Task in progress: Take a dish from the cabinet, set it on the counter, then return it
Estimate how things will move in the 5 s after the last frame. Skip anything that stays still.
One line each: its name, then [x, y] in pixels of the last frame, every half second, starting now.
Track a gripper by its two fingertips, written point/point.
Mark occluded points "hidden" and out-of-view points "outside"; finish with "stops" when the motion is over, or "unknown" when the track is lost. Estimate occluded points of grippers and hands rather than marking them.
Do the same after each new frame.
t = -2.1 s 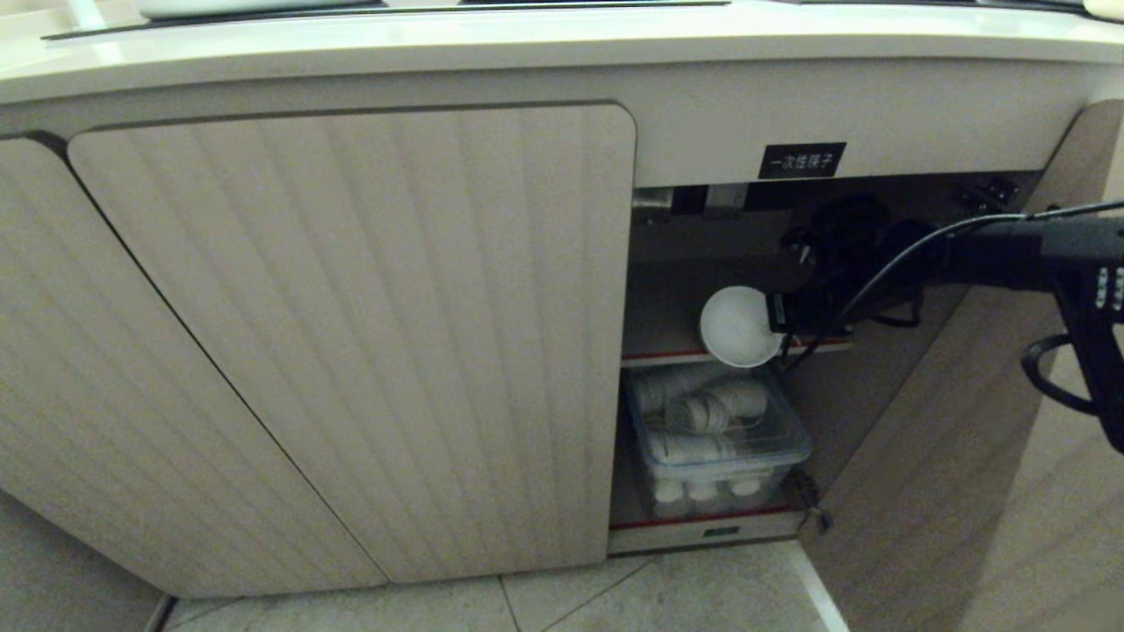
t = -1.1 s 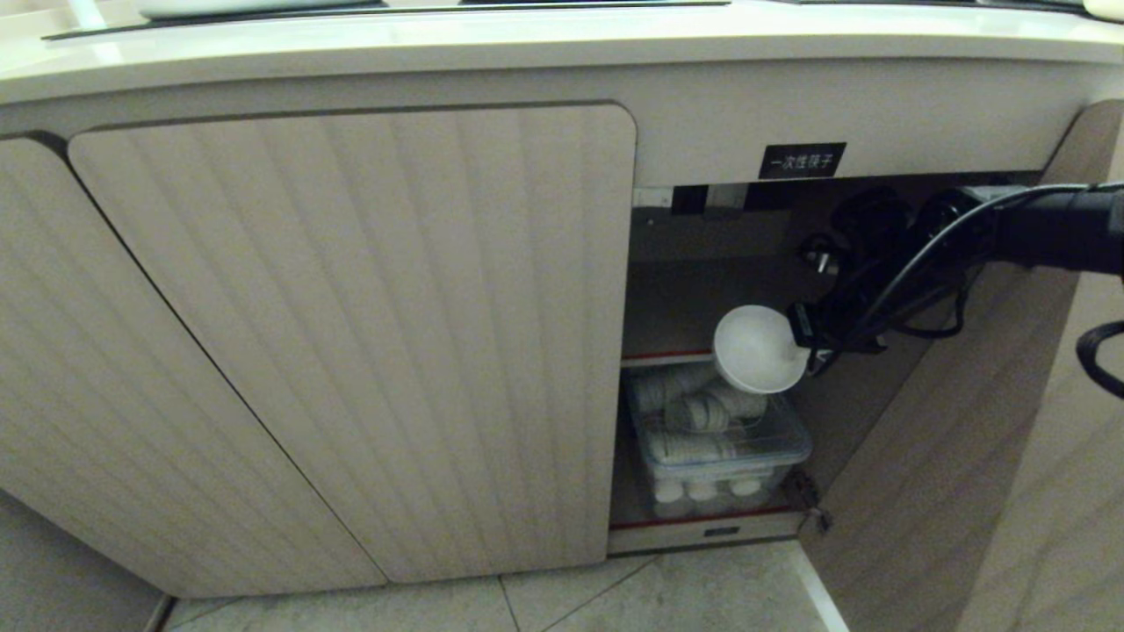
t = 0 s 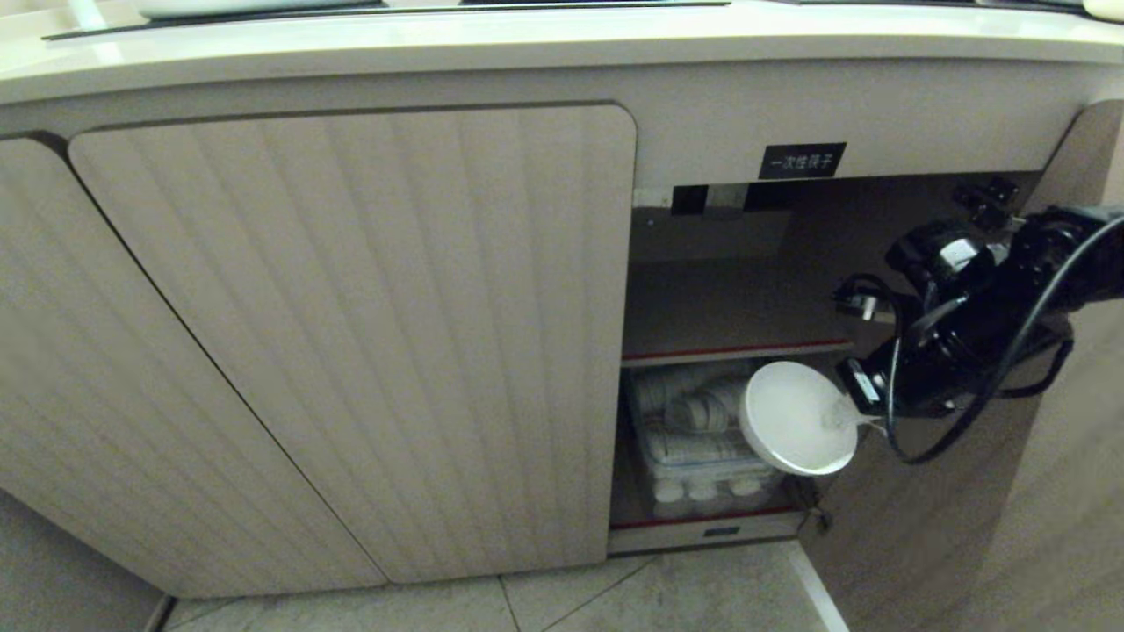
white bowl: [797, 418] [842, 482] [906, 580] hidden hidden [980, 630] [973, 630] [988, 630] [998, 630] stops
robot's right gripper: [829, 425]/[834, 425] [872, 481]/[877, 480] [935, 572]/[939, 569] outside outside outside outside outside outside stops

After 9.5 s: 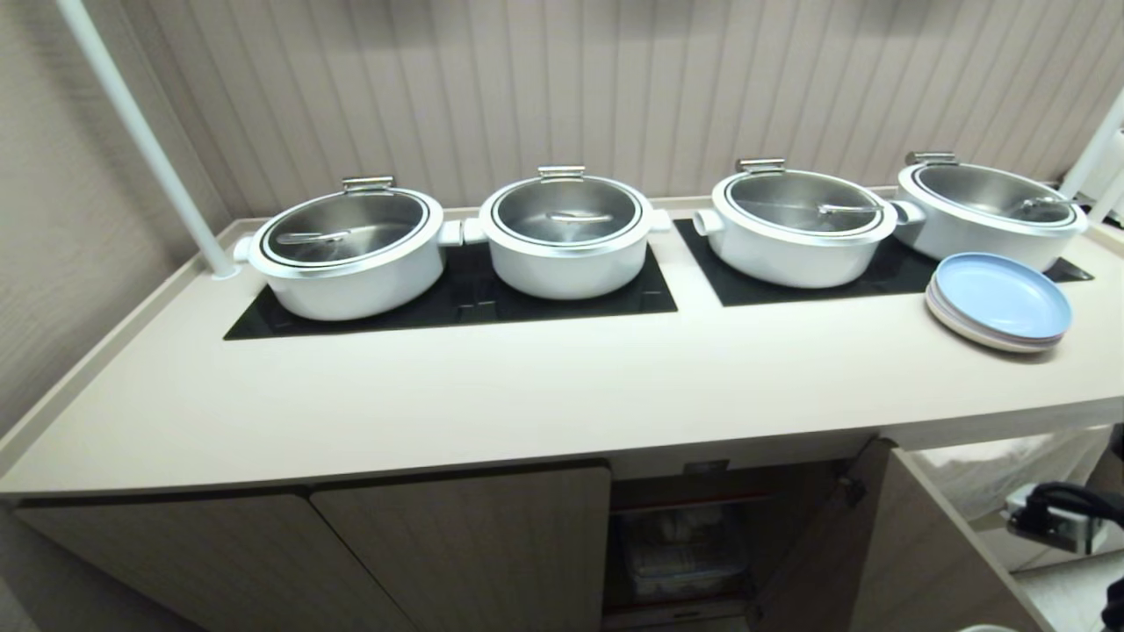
white bowl: [1006, 630] [1005, 630] [992, 625] [974, 614] [955, 604] [901, 546] [845, 465] [826, 425] [816, 403] [805, 393] [794, 393]
robot's right gripper: outside outside outside outside [984, 593]/[990, 589] [935, 538]/[941, 536] [882, 470]/[888, 470] [859, 429]/[865, 430] [851, 404]/[857, 405] [839, 402]/[845, 402] [829, 409]/[834, 410]

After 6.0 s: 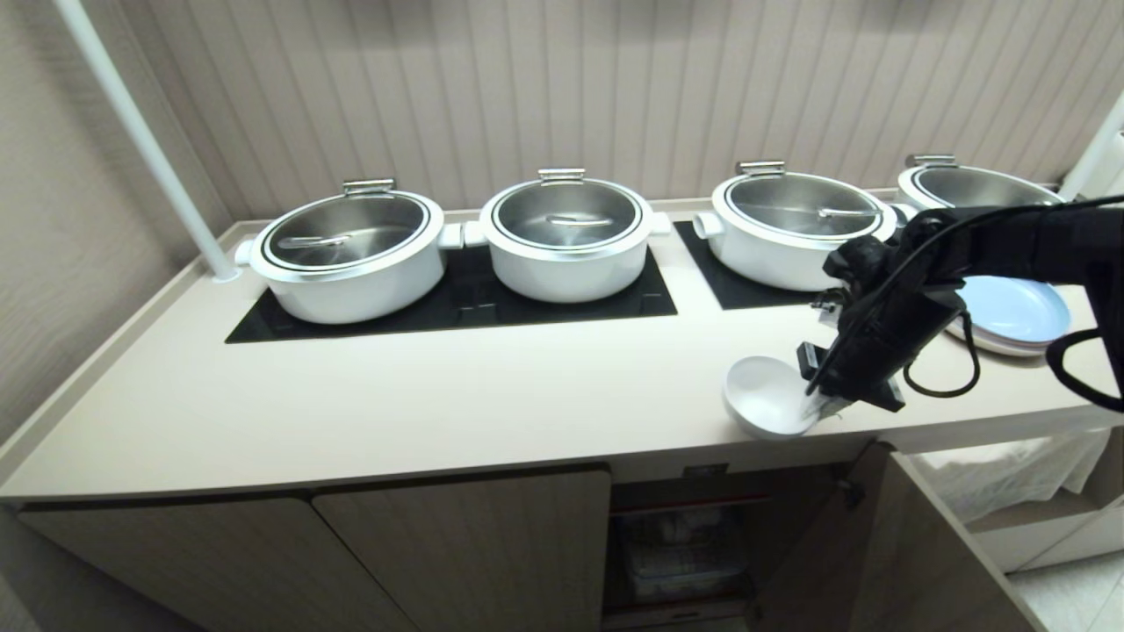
white bowl: [771, 399] [758, 389] [755, 386] [753, 386] [750, 384] stops
robot's right gripper: [804, 417]/[810, 419] [792, 412]/[797, 414] [785, 410]/[791, 413] [781, 409]/[787, 412] [778, 408]/[783, 411] [776, 409]/[781, 412] [760, 398]/[797, 418] [756, 388]/[814, 416] [749, 359]/[814, 385] [762, 335]/[810, 349] [812, 323]/[815, 323]

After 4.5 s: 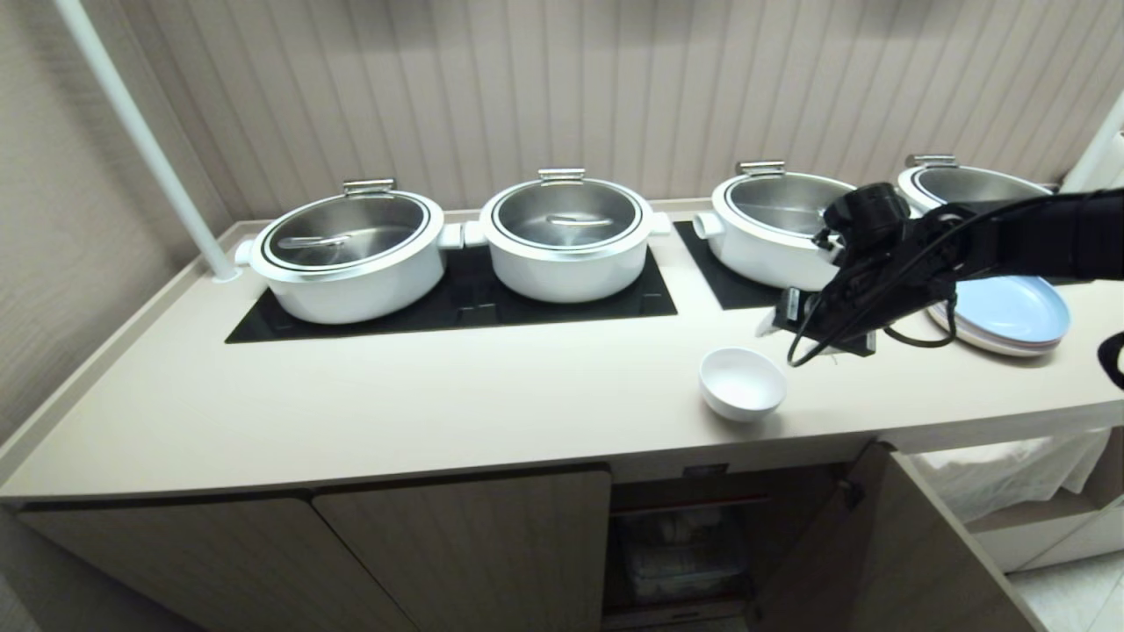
robot's right gripper: [760, 336]/[811, 351] [809, 324]/[812, 325] [864, 305]/[867, 305] [948, 357]/[952, 357] [1008, 503]/[1011, 502] [1052, 601]/[1056, 600] outside outside outside stops

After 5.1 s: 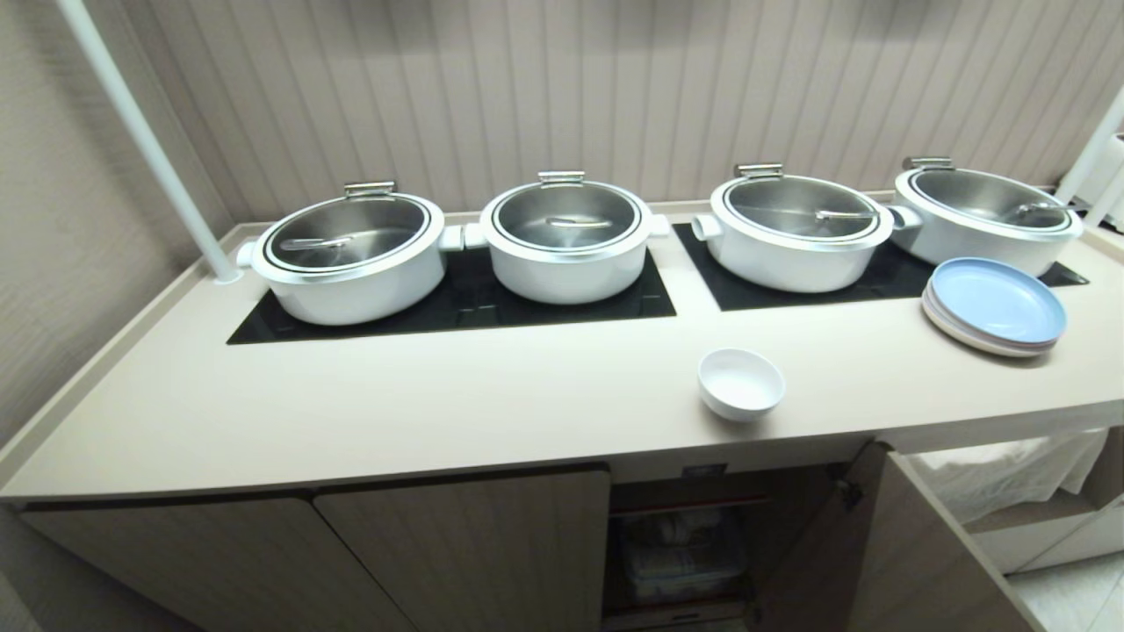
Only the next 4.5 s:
robot's right gripper: outside outside outside outside outside outside [1113, 549]/[1117, 548] [1031, 483]/[1035, 482] [959, 423]/[962, 422] [905, 378]/[908, 376]

